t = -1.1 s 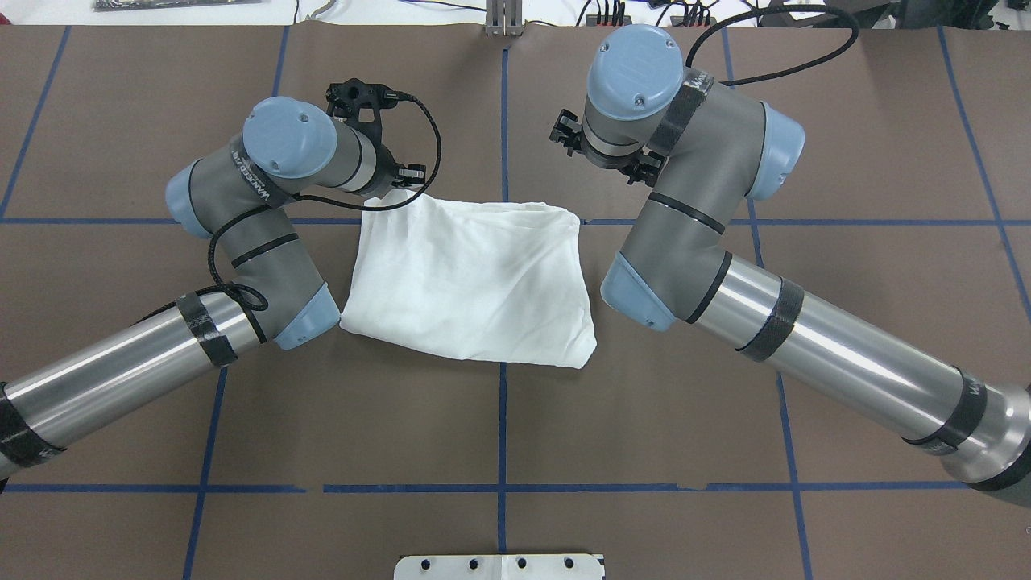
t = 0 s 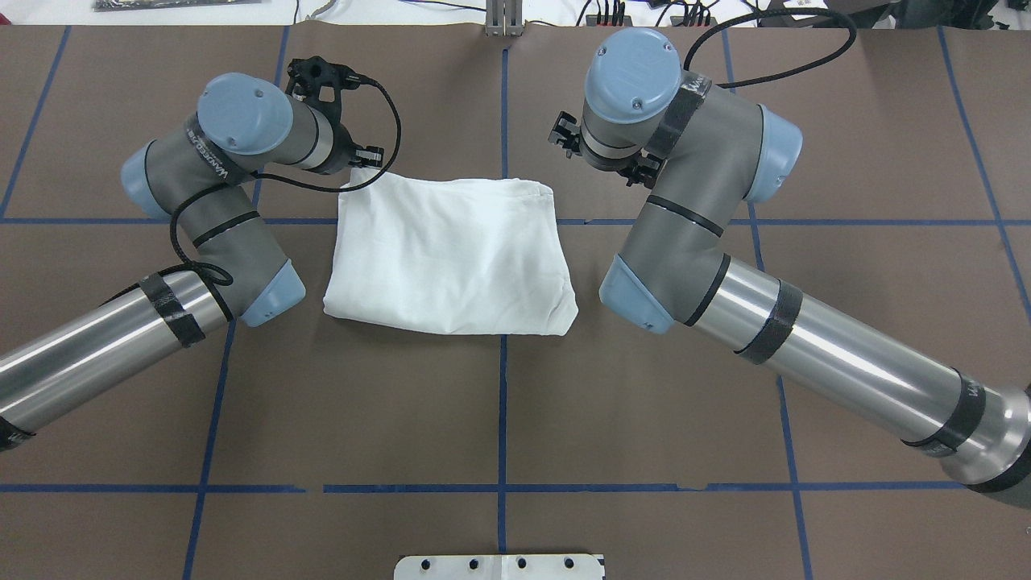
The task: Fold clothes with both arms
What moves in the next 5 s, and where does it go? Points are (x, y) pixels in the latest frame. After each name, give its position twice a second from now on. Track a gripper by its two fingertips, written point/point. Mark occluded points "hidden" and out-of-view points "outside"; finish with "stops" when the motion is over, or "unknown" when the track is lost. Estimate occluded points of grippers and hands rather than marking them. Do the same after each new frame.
robot's left gripper: (363, 162)/(365, 162) (355, 166)/(357, 166) (350, 166)/(358, 168) (297, 146)/(346, 164) (193, 147)/(244, 178) (20, 144)/(75, 180) outside outside outside outside outside
robot's right gripper: (573, 155)/(628, 180) (572, 155)/(627, 180) (573, 159)/(628, 183) (601, 154)/(659, 172) (734, 143)/(798, 144) (960, 174)/(1025, 162) outside outside outside stops

